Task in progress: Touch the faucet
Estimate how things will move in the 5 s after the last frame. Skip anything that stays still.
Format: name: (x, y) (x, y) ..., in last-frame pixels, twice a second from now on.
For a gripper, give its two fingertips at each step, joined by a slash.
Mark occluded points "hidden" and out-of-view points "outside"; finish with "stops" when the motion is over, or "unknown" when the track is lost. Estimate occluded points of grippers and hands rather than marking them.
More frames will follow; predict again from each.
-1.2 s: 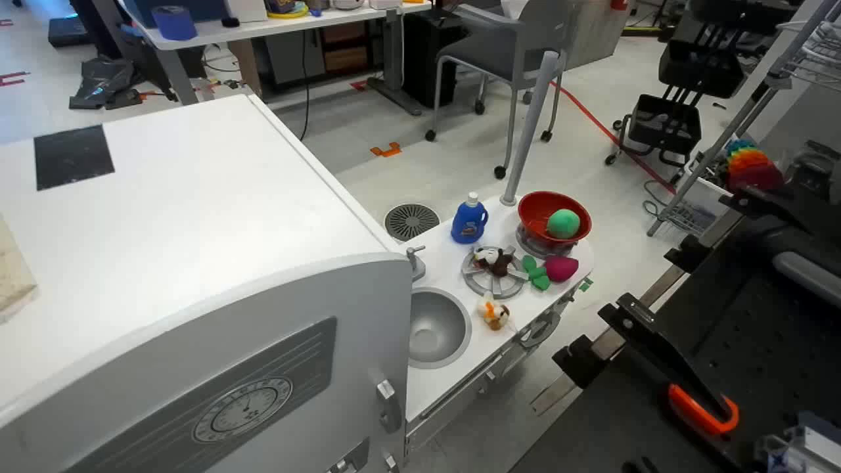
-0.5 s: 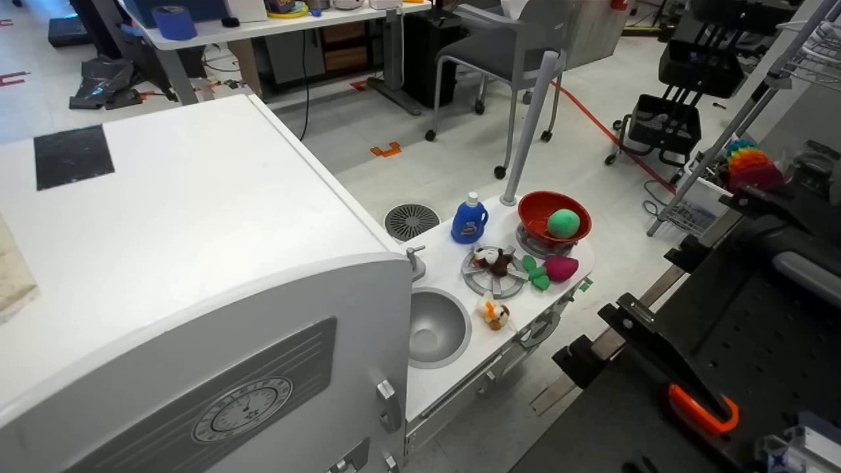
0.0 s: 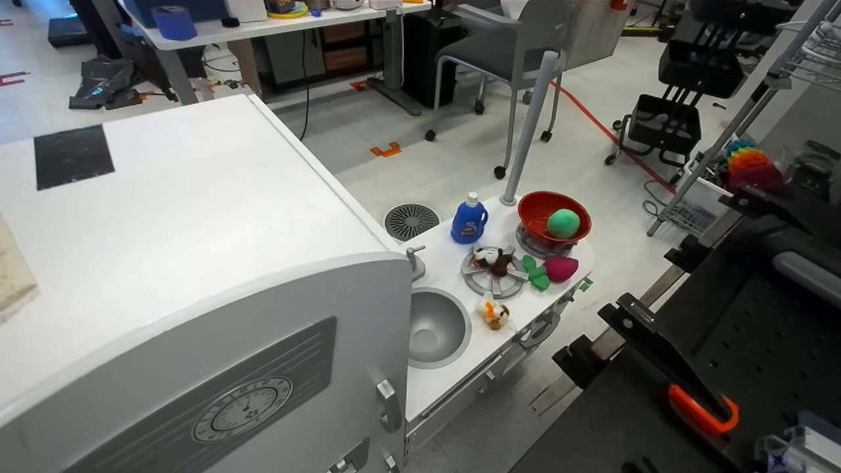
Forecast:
gripper: outside outside (527, 55)/(445, 59) (467, 170)/(401, 174) (429, 206)/(372, 208) (411, 224)/(356, 227) (420, 250)/(367, 255) (434, 267)/(381, 273) (444, 272)/(391, 278) (444, 227)/(392, 227) (461, 200)/(402, 200)

